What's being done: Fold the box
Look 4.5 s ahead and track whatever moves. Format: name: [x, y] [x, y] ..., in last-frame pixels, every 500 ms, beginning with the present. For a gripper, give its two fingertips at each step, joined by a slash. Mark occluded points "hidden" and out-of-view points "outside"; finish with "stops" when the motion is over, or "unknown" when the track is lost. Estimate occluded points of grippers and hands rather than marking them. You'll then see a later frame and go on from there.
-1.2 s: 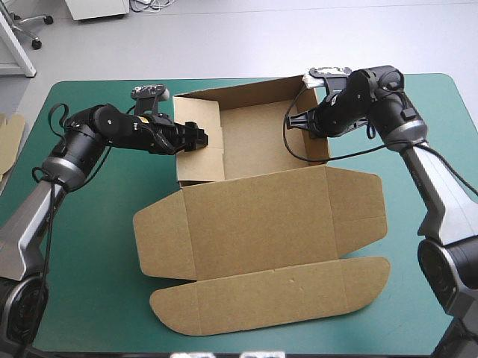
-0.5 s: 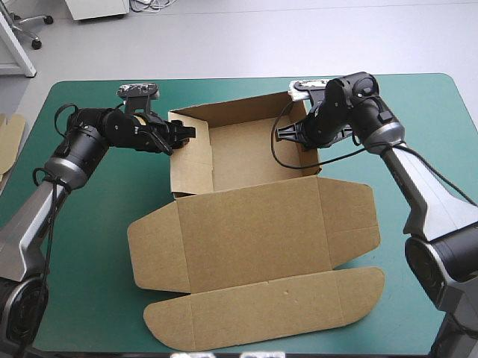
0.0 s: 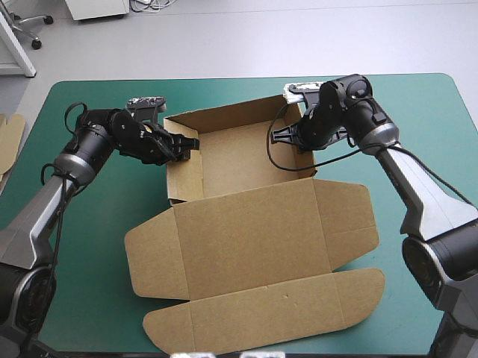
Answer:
brown cardboard box: [249, 231] [250, 230] [248, 229] [242, 233] [242, 239] [241, 244] stops
left gripper: [187, 155]/[180, 159] [185, 159]/[172, 161] [177, 156]/[170, 157] [172, 158]/[167, 158] [173, 168]/[168, 168] [174, 173]/[169, 173] [174, 173]/[169, 173] [175, 172]/[169, 172] [175, 173]/[169, 172] [180, 172]/[163, 170]
right gripper: [299, 151]/[304, 151] [298, 150]/[303, 149] [299, 150]/[305, 149] [296, 155]/[301, 154] [294, 162]/[300, 161] [292, 167]/[297, 167] [291, 170]/[296, 169] [289, 173]/[295, 172] [288, 173]/[295, 172] [283, 168]/[300, 165]

